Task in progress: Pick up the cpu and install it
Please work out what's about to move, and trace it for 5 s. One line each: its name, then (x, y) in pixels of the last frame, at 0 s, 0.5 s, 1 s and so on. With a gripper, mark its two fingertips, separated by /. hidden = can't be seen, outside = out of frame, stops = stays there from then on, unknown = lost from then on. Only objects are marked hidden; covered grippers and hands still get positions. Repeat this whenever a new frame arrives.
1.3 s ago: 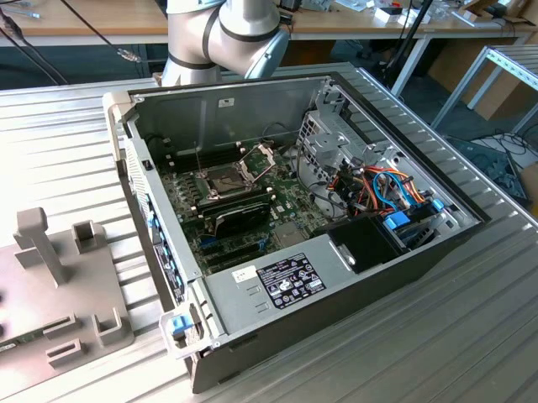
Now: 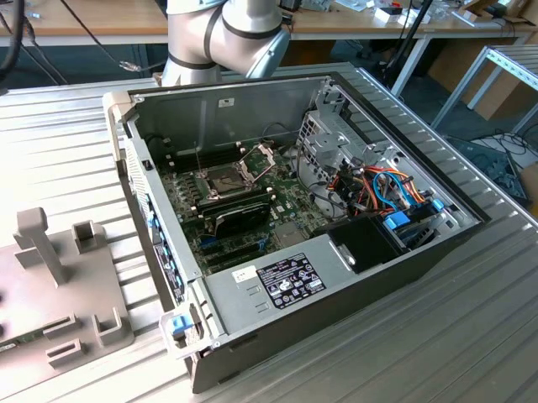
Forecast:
silver CPU chip: hidden hidden hidden (10, 191) (20, 189) (31, 186) (45, 183) (60, 180) (74, 177) (89, 174) (100, 172)
gripper: outside (8, 196)/outside (28, 192)/outside (40, 189)/outside (50, 187)/outside (62, 184)/(11, 196) (75, 182)/(25, 193) (88, 179)/(39, 190) (103, 176)/(56, 186) (114, 173)/(69, 183) (123, 171)/(79, 181)

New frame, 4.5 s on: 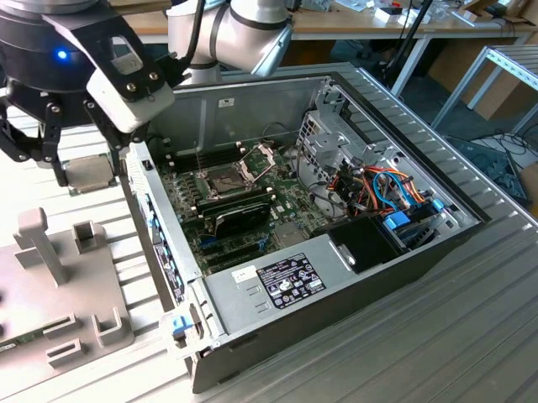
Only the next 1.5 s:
silver CPU chip: (89, 174) (100, 172) (110, 170) (121, 168)
gripper: (114, 173)/(69, 183) (123, 171)/(79, 181) (133, 169)/(89, 179) (142, 167)/(99, 177)

